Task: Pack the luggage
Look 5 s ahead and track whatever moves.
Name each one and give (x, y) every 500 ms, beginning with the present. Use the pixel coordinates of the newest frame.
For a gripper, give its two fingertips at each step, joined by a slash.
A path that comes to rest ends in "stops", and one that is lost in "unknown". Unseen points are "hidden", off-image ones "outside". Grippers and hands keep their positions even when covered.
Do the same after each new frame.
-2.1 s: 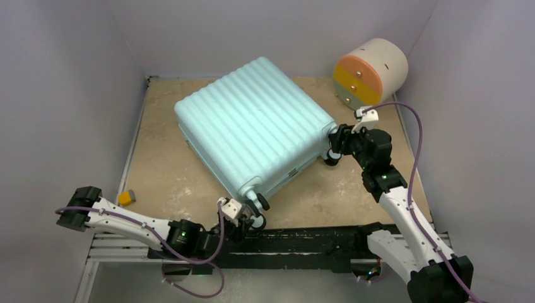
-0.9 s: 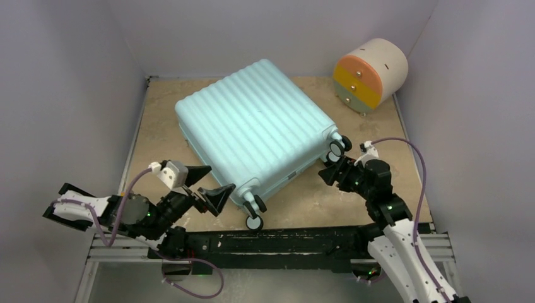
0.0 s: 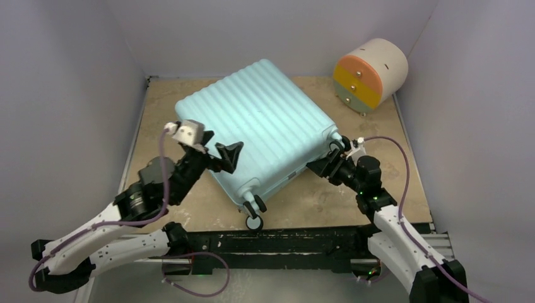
light blue hard-shell suitcase: (256, 133) (254, 132) (253, 132) (252, 131) (247, 128) stops
robot's left gripper: (214, 130)/(242, 141) (209, 145)/(234, 151) (204, 148)/(230, 154) (194, 148)/(219, 152) (192, 149)/(217, 153) (191, 151)/(217, 155) (193, 173)/(216, 169) (215, 193)/(236, 191) (229, 202)/(246, 205) (236, 197)/(249, 202) (238, 196)/(245, 199)
robot's right gripper: (307, 164)/(317, 169) (300, 162)/(306, 168) (306, 179)/(311, 182) (302, 169)/(305, 172) (296, 159)/(299, 161) (307, 145)/(320, 146) (313, 157)/(332, 158) (315, 163)/(333, 161) (312, 165)/(330, 162) stops

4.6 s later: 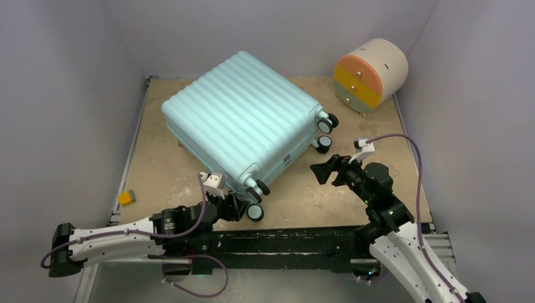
robot's right gripper: (311, 165)/(330, 163) (311, 165)/(330, 163) (311, 165)/(329, 163) (313, 154)/(332, 155) (325, 124)/(345, 129) (320, 114)/(340, 107) (320, 124)/(335, 116) (320, 125)/(332, 118) (322, 126)/(334, 121) (323, 130)/(335, 125) (323, 132)/(336, 129)

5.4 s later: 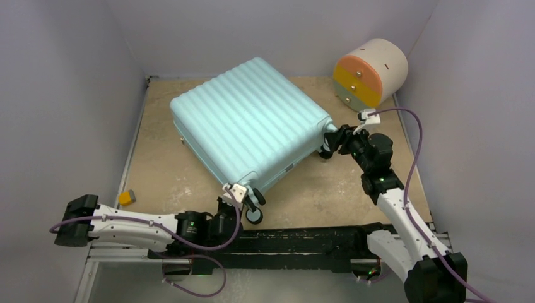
light blue hard-shell suitcase: (250, 131) (261, 119) (268, 109) stops
robot's left gripper: (243, 199)/(244, 200) (250, 177)/(251, 178) (241, 173)/(242, 174) (241, 180)/(242, 180) (255, 184)/(256, 184) (248, 190)/(257, 193) (240, 187)/(257, 195) (245, 179)/(259, 184) (251, 177)/(259, 180) (258, 179)/(259, 179) (251, 182)/(252, 182)
robot's right gripper: (326, 133)/(338, 132) (336, 128)/(349, 130) (330, 127)/(342, 129) (324, 133)/(335, 135) (318, 150)/(318, 150) (311, 158)/(320, 157) (311, 158)/(320, 157) (312, 159)/(321, 157) (313, 157)/(322, 156) (316, 152)/(325, 150) (322, 144)/(339, 144)

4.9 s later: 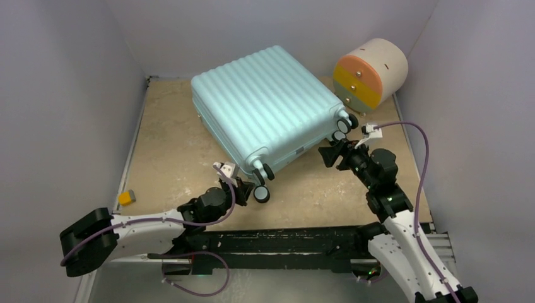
robot's left gripper: (253, 182)/(254, 182) (246, 183)/(247, 184) (242, 184)/(243, 184) (241, 184)/(241, 184) (236, 183)/(237, 183) (239, 186)/(240, 186) (239, 187)/(240, 188) (240, 191)/(240, 192) (240, 192)/(241, 192) (243, 195)/(244, 195) (242, 199)/(243, 199)
robot's right gripper: (320, 147)/(336, 146) (327, 135)/(347, 136) (337, 123)/(358, 123) (335, 127)/(353, 123) (335, 127)/(347, 123) (332, 131)/(345, 127) (335, 134)/(348, 132) (339, 135)/(353, 134) (338, 129)/(352, 129) (337, 126)/(351, 125) (334, 125)/(349, 123)

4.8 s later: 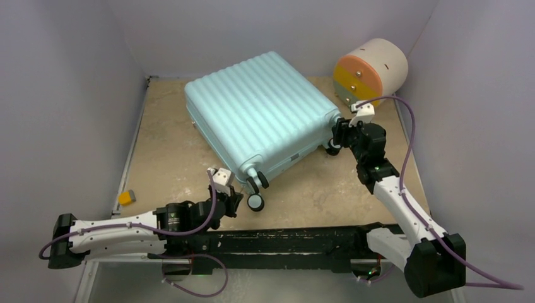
robot's left gripper: (243, 197)/(243, 197) (250, 200)/(251, 200) (264, 196)/(264, 196) (267, 194)/(268, 195) (276, 202)/(287, 212) (254, 207)/(268, 220) (243, 162)/(268, 177) (229, 135)/(255, 140) (216, 137)/(243, 139) stops
robot's right gripper: (336, 126)/(351, 124) (335, 125)/(349, 123) (336, 126)/(351, 125) (336, 125)/(351, 125) (341, 129)/(356, 131) (351, 132)/(373, 139) (331, 153)/(345, 158) (317, 144)/(328, 150) (307, 136)/(319, 141) (288, 175)/(299, 168) (269, 189)/(278, 178)

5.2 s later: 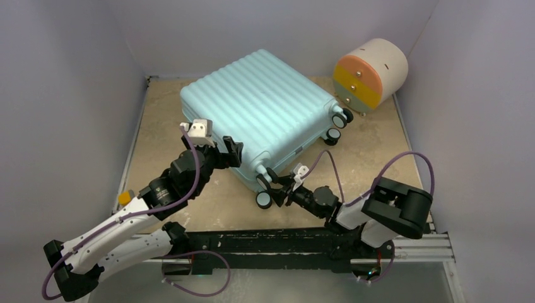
robot's left gripper: (214, 140)/(241, 142) (214, 140)/(240, 142) (214, 141)/(240, 142) (213, 141)/(240, 143) (213, 142)/(240, 143) (212, 143)/(239, 144) (230, 156)/(252, 152) (250, 177)/(278, 170) (248, 174)/(275, 164) (251, 171)/(267, 164) (244, 174)/(259, 166)
robot's right gripper: (265, 187)/(273, 178) (261, 187)/(270, 178) (264, 179)/(270, 174) (266, 177)/(269, 174) (266, 176)/(266, 176) (277, 168)/(277, 168) (279, 167)/(279, 167) (280, 166)/(280, 166) (280, 166)/(280, 166) (281, 166)/(281, 166) (291, 161)/(291, 161)

